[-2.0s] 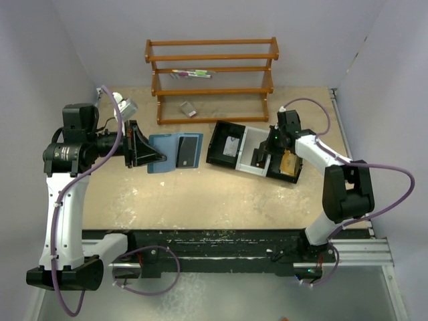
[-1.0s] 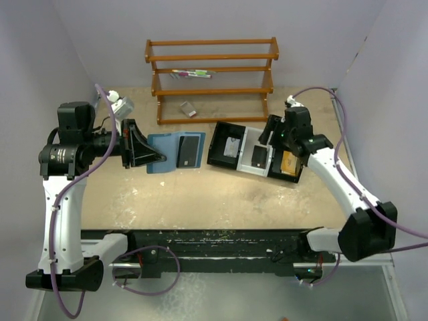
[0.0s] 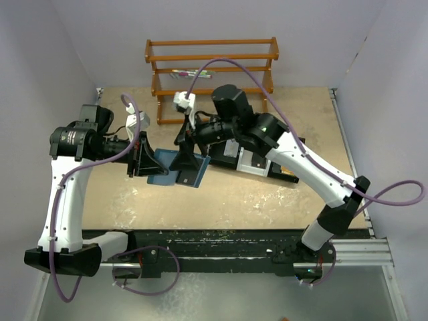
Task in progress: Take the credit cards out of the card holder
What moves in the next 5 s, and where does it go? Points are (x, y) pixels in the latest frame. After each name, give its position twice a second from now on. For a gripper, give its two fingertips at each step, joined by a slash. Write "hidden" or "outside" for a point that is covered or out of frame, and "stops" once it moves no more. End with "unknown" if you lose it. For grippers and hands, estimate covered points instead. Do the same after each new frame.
blue card holder: (179, 169) (181, 173) (189, 156) (200, 133) (188, 130) (180, 128) (176, 136) (164, 148) (160, 154) stops
black VIP card: (190, 172) (191, 180) (198, 170) (201, 148) (188, 145) (179, 142) (172, 146) (159, 156) (154, 159) stops
robot's left gripper: (169, 170)/(169, 171) (169, 167)/(170, 176) (163, 148)/(170, 173) (166, 138)/(172, 156) (170, 143)/(173, 152) (172, 148)/(172, 149) (168, 150)/(168, 151) (155, 154)/(156, 155) (151, 159)/(152, 160) stops
robot's right gripper: (170, 166)/(175, 143) (174, 165)/(174, 164) (191, 145)/(192, 145) (208, 123)/(208, 123) (198, 119)/(198, 119) (187, 125)/(189, 124) (188, 136)/(202, 123) (191, 145)/(206, 127) (168, 156)/(182, 134) (156, 172)/(169, 146) (157, 166)/(173, 146)

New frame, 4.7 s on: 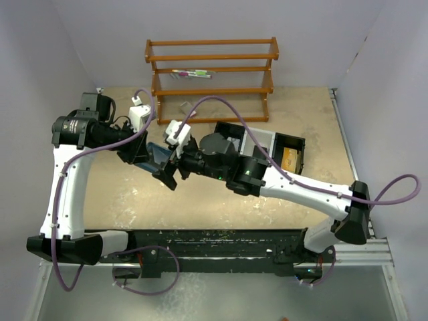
blue card holder: (158, 158) (162, 157) (166, 156) (174, 151) (176, 154) (178, 156) (177, 152) (174, 146) (174, 149) (176, 151) (178, 153)
black VIP card: (153, 160) (156, 160) (159, 160) (166, 156) (169, 156) (171, 157) (170, 153) (167, 147) (168, 150) (170, 152) (172, 155)
robot's left gripper: (151, 159)/(152, 160) (151, 159)/(152, 160) (153, 155)/(159, 167) (159, 159)/(166, 178) (168, 150)/(171, 164) (171, 157)/(171, 161) (171, 158)/(171, 159) (166, 149)/(167, 150) (169, 154)/(170, 155) (172, 156)/(172, 158) (171, 157)/(171, 159)
robot's right gripper: (153, 174)/(167, 148) (164, 153)/(169, 146) (174, 150)/(174, 149) (188, 142)/(188, 142) (186, 148)/(186, 148) (193, 152)/(194, 151) (196, 149)/(210, 141) (181, 125)/(193, 115) (168, 162)/(178, 155) (181, 160)/(187, 154) (179, 159)/(181, 157)

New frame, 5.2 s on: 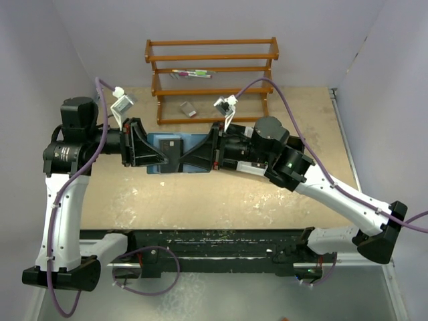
blue card holder: (178, 153) (179, 154) (180, 155) (181, 155) (181, 153) (180, 154) (168, 149) (163, 148) (164, 150) (166, 150) (170, 151)
black VIP card: (171, 155) (174, 156) (177, 157) (179, 157) (182, 156) (200, 154) (239, 154) (258, 154) stops
robot's left gripper: (171, 158)/(170, 160) (170, 160)/(169, 163) (170, 162)/(170, 163) (170, 161)/(170, 163) (171, 160)/(170, 161) (171, 161)/(170, 162) (158, 148)/(160, 150) (152, 155)/(154, 157) stops
robot's right gripper: (179, 159)/(181, 157) (181, 159)/(181, 159) (188, 157)/(188, 157) (191, 157)/(191, 157) (184, 156)/(184, 156) (203, 152)/(203, 152) (249, 144)/(249, 144) (255, 152)/(255, 152) (257, 150)/(257, 150) (261, 151)/(262, 152) (267, 141)/(273, 143)

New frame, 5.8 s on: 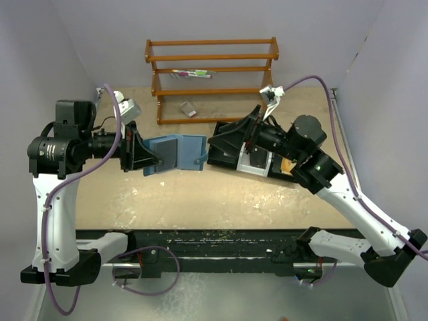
blue card holder: (175, 154) (177, 156) (180, 160) (184, 161) (185, 163) (187, 164) (189, 165) (187, 164) (187, 161) (187, 162) (183, 162)
robot's left gripper: (163, 159)/(164, 160) (165, 161)/(166, 163) (166, 162)/(166, 166) (167, 165)/(166, 171) (166, 167)/(166, 169) (166, 167)/(165, 172) (166, 168)/(165, 171) (165, 166)/(165, 169) (163, 153)/(165, 163) (162, 148)/(166, 166) (167, 148)/(168, 165)
robot's right gripper: (209, 138)/(219, 128) (191, 153)/(197, 142) (187, 153)/(187, 153) (194, 156)/(195, 155) (194, 158)/(194, 158) (195, 161)/(195, 160) (199, 161)/(199, 161) (196, 160)/(196, 160) (190, 157)/(190, 157) (197, 159)/(197, 159) (192, 156)/(192, 156)

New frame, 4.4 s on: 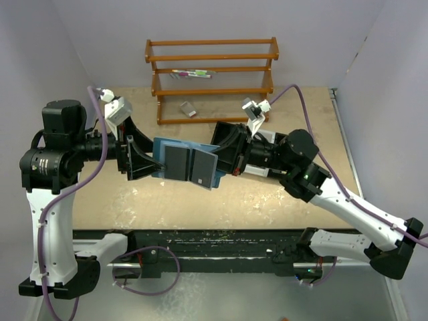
blue card holder: (188, 162) (183, 162) (180, 159) (180, 166) (187, 207) (182, 220) (173, 221) (174, 217) (174, 217) (176, 216) (177, 215)
robot's left gripper: (162, 148)/(166, 166) (167, 147)/(168, 165) (163, 148)/(169, 163) (164, 152)/(169, 168) (167, 157)/(168, 160) (159, 156)/(164, 162) (143, 156)/(157, 168) (141, 157)/(156, 169) (142, 153)/(157, 166) stops
robot's right gripper: (196, 159)/(196, 159) (192, 156)/(192, 156) (187, 154)/(187, 154) (186, 154)/(186, 154) (191, 162)/(194, 155) (196, 164)/(207, 155) (170, 225)/(185, 202) (171, 233)/(179, 210) (171, 240)/(178, 217) (175, 232)/(178, 222) (176, 220)/(177, 220)

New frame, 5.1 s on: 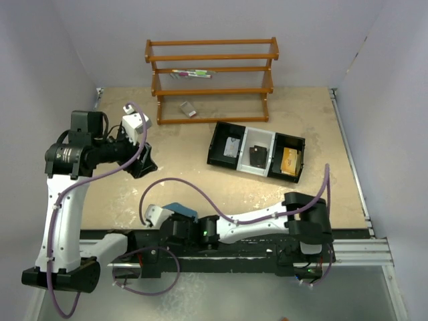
blue card holder: (177, 215) (183, 194) (170, 184) (163, 188) (164, 190) (169, 185) (169, 188) (173, 172) (184, 145) (173, 140) (168, 149)
robot's left gripper: (144, 152)/(157, 167) (147, 164)/(158, 184) (150, 165)/(161, 191) (148, 170)/(155, 186) (157, 181)/(158, 182) (168, 171)/(168, 172) (168, 175)/(168, 176) (166, 159)/(168, 178) (158, 148)/(168, 168) (168, 153)/(168, 168) (168, 166)/(168, 168)
robot's right gripper: (176, 219)/(176, 218) (186, 189)/(187, 189) (176, 176)/(177, 176) (166, 178)/(166, 177) (173, 186)/(173, 185) (178, 191)/(177, 183) (171, 176)/(171, 165) (170, 167)/(170, 166) (196, 136)/(196, 136) (186, 130)/(186, 130) (176, 138)/(178, 133)

